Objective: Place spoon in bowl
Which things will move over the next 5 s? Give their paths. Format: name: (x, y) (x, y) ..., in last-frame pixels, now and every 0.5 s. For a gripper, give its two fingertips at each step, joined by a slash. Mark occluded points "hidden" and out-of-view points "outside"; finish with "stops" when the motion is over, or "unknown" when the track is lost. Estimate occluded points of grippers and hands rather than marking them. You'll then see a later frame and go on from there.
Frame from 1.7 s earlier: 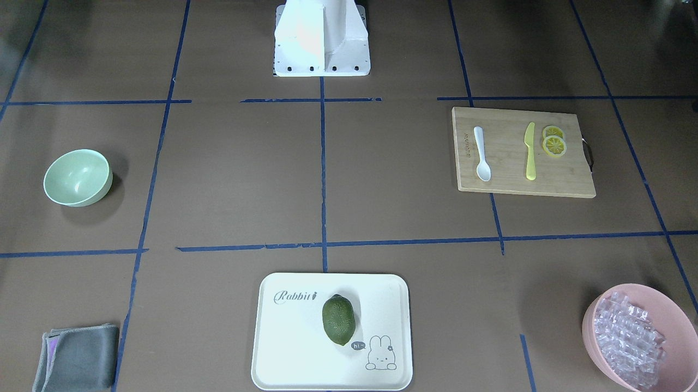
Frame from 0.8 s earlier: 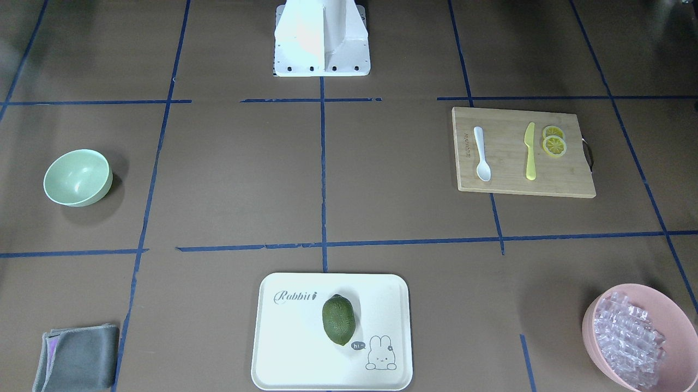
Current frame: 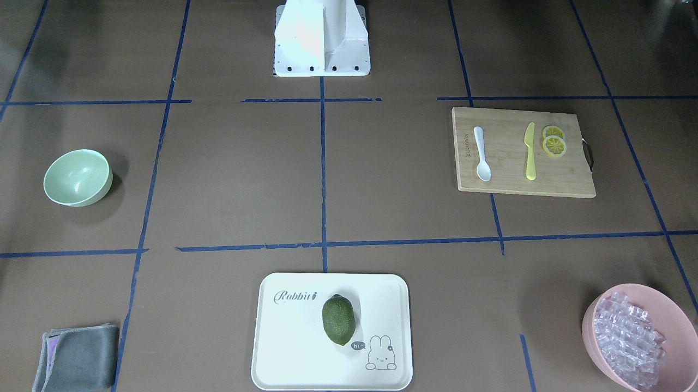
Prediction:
mint green bowl: (77, 177) (77, 177) (77, 177) (77, 177) (86, 177) (159, 175) (249, 174) (310, 169) (319, 167) (325, 167) (325, 167)
robot's left gripper: outside outside outside outside outside outside outside outside outside outside outside/(680, 134)
robot's right gripper: outside (11, 160)/outside (60, 182)/(17, 191) (71, 185)/(40, 192) (67, 183)/(65, 184) (110, 182)/(108, 182) (219, 179)/(217, 179) (291, 161)/(290, 161) (301, 159)/(297, 159) (307, 162)/(283, 160) (241, 175)/(198, 173)

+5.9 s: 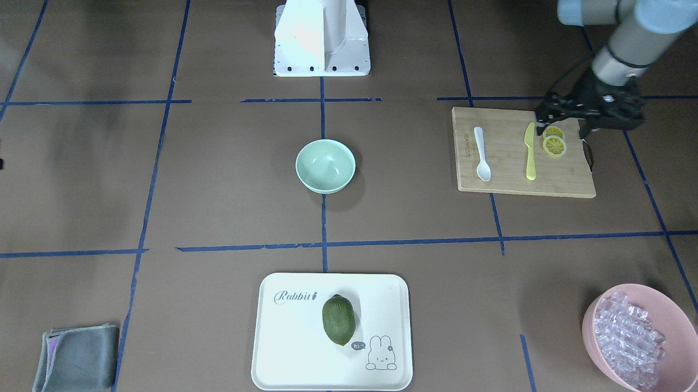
white plastic spoon: (482, 156) (482, 156) (482, 156) (482, 156) (482, 156) (483, 157) (459, 156) (422, 154) (386, 153) (352, 150) (332, 152)
robot's left gripper: (553, 135)/(516, 132) (499, 133)/(465, 130) (491, 142)/(461, 140) (487, 144)/(468, 144) (486, 145)/(471, 145) (483, 146)/(474, 146) (479, 146)/(472, 146) (430, 147)/(422, 145) (376, 140)/(368, 136) (346, 137)/(339, 134) (341, 142)/(332, 138)

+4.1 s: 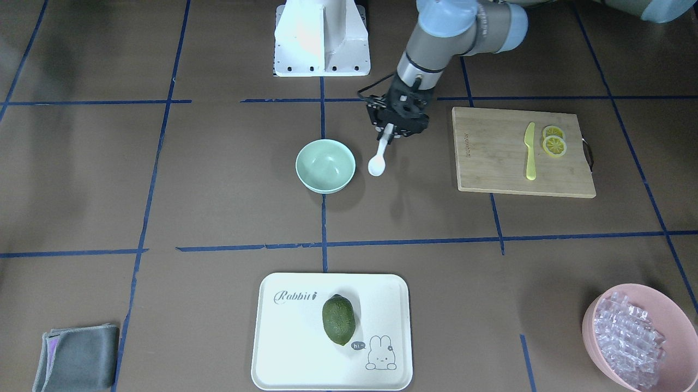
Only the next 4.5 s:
white plastic spoon: (381, 152) (347, 150) (332, 153) (329, 159) stops
robot's left gripper: (369, 139)/(362, 135) (345, 138)/(337, 135) (342, 142)/(331, 138) (372, 141)/(336, 129) (474, 136)/(433, 125) (641, 135)/(596, 132) outside/(694, 136) outside stops

